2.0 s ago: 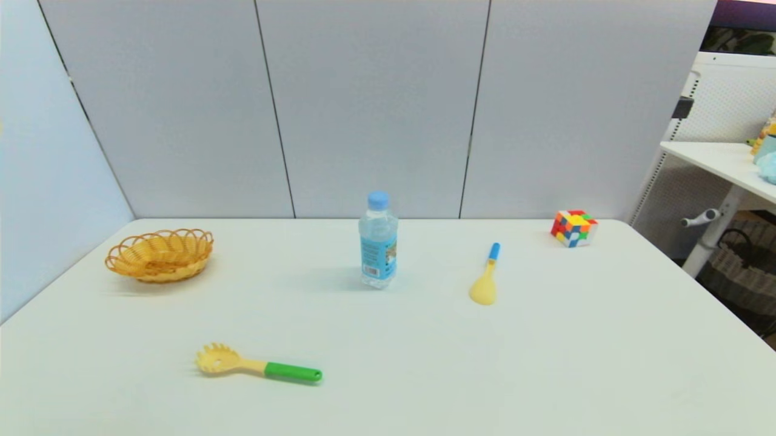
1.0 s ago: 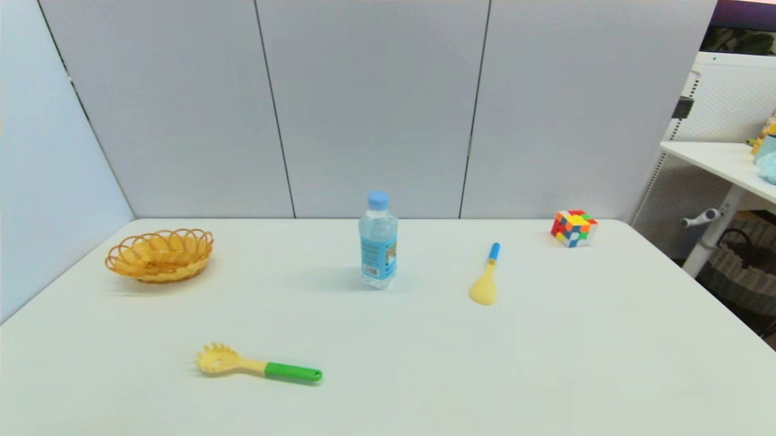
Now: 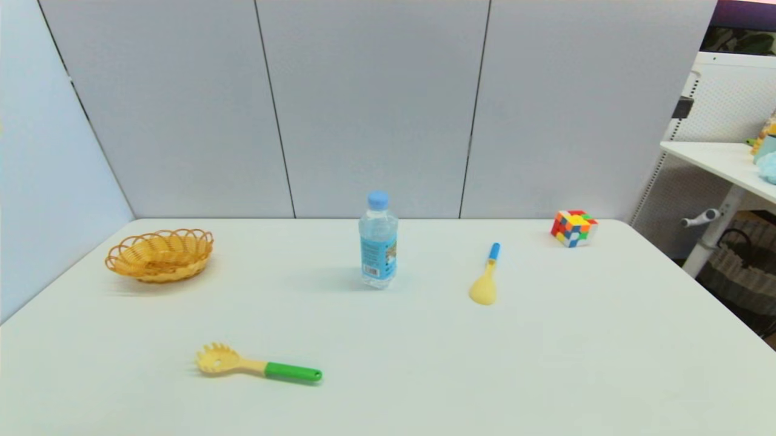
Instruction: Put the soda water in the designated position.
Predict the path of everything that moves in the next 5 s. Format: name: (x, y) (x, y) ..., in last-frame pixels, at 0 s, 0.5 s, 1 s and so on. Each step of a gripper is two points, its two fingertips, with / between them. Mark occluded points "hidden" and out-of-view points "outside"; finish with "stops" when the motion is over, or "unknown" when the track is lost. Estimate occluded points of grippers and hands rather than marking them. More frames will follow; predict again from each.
robot's left gripper: outside outside outside/(53, 383) (72, 139)/(162, 169) (279, 150)/(334, 173) (341, 179)/(391, 201) (356, 199)/(405, 218) (369, 209)/(417, 225) (371, 210)/(418, 222) (368, 213)/(414, 223) (379, 216)/(402, 221)

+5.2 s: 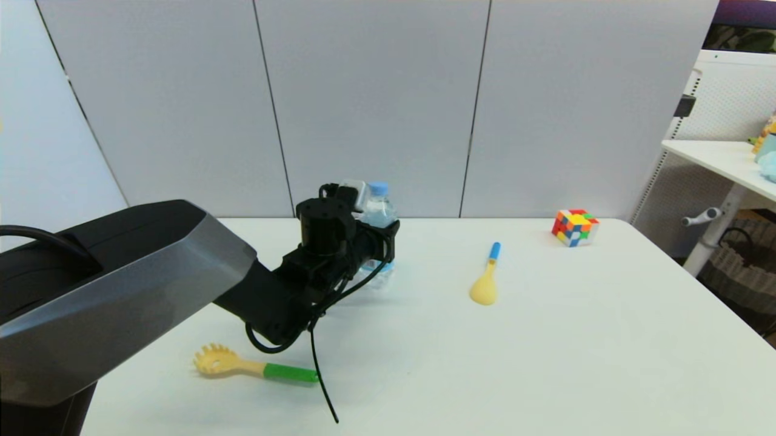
clear water bottle with blue cap and label: (378, 236) (309, 193) (240, 149) (189, 129) (164, 132) (173, 148) (175, 155) (184, 175) (190, 188) stops
robot's left gripper: (379, 216)/(402, 220) (371, 190)/(394, 194) (271, 133)/(297, 136) (158, 104)/(189, 106) (157, 118)/(185, 119) (163, 138)/(189, 138) (160, 137)/(186, 137) (173, 165)/(197, 164) (180, 178)/(203, 177) (182, 180)/(205, 179) (175, 179)/(210, 178)

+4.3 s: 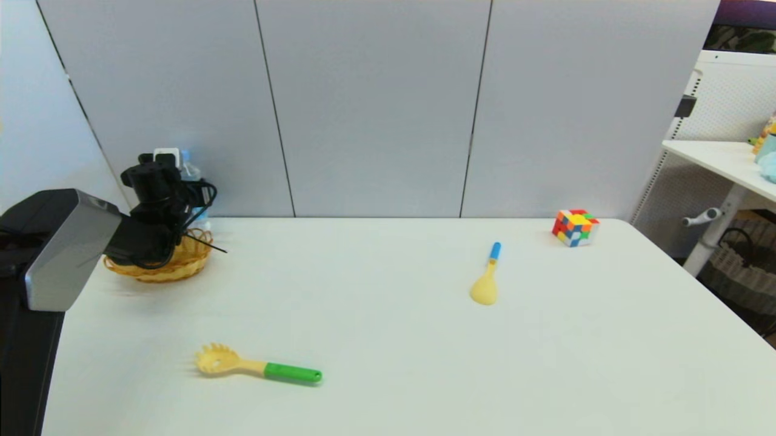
robot's left gripper: (182, 179)/(204, 178) (177, 180)/(209, 179) (169, 169)/(210, 168) (119, 100)/(177, 101) outside/(70, 1) outside/(18, 119) outside/(35, 283) outside/(35, 430) outside outside outside

